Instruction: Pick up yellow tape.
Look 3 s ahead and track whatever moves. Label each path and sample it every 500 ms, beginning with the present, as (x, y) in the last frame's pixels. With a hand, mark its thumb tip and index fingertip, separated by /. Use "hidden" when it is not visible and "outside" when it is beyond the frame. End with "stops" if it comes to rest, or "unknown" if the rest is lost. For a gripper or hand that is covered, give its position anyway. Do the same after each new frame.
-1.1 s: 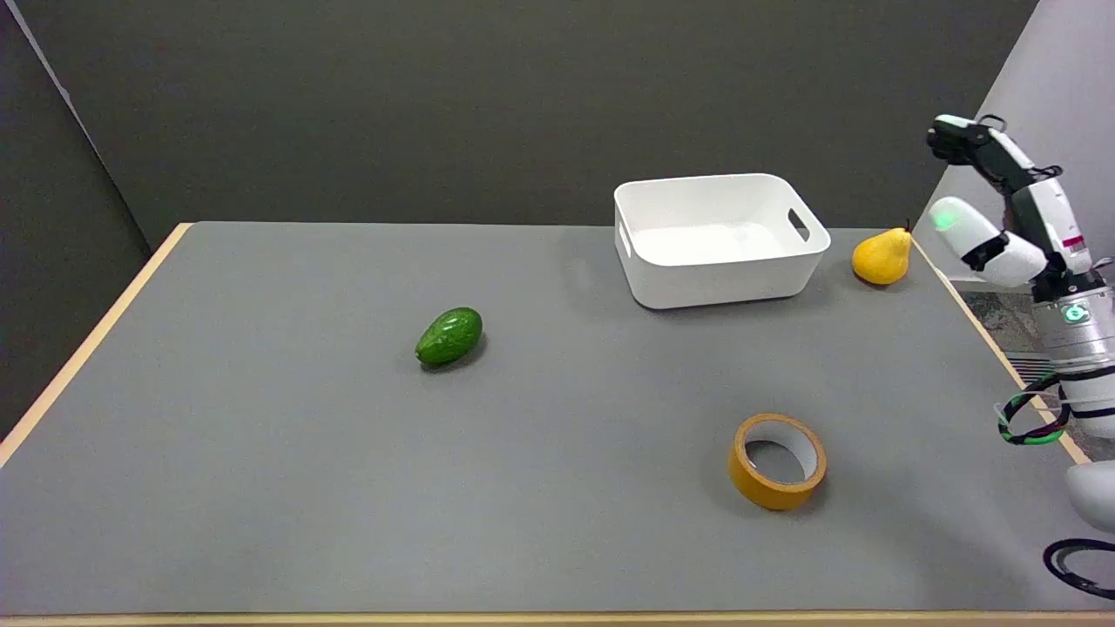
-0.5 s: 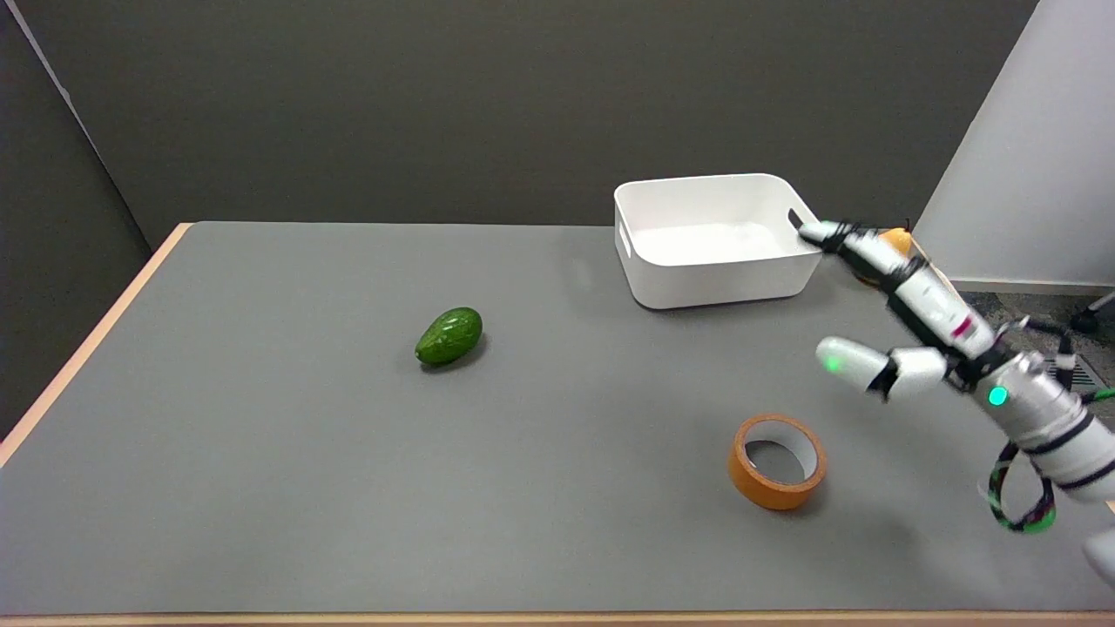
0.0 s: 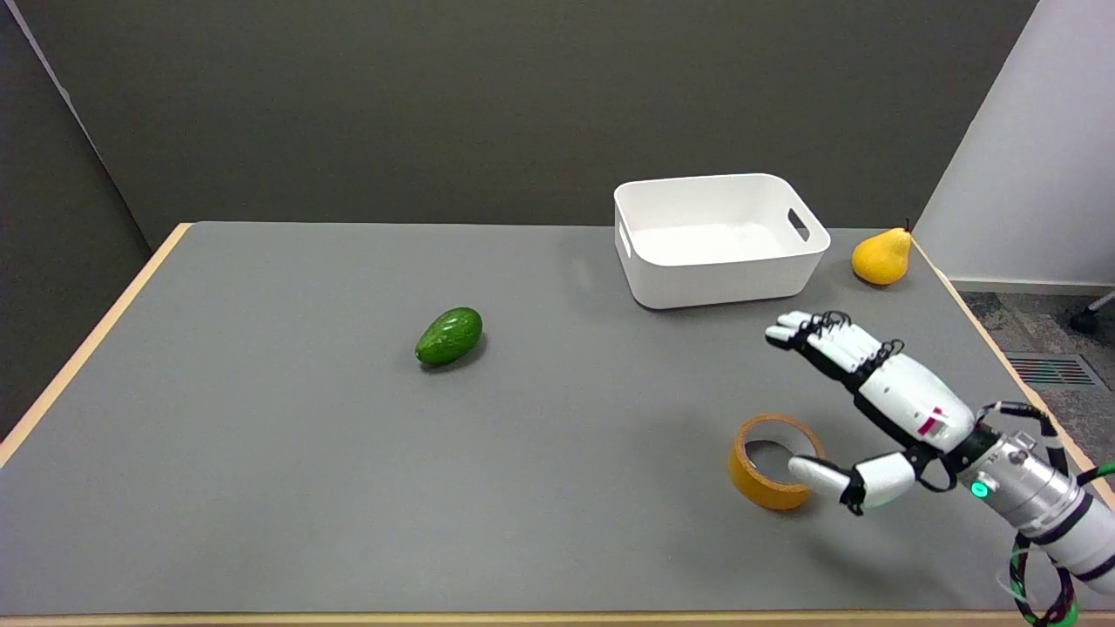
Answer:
yellow tape roll: (777, 462) (777, 462) (777, 462) (777, 462) (776, 464) (770, 441) (761, 402)
white robot hand: (791, 465)/(768, 334) (781, 496)/(753, 366) (768, 516)/(737, 390) (753, 509)/(725, 392) (743, 509)/(723, 418) (732, 497)/(724, 407) (721, 460)/(714, 369)

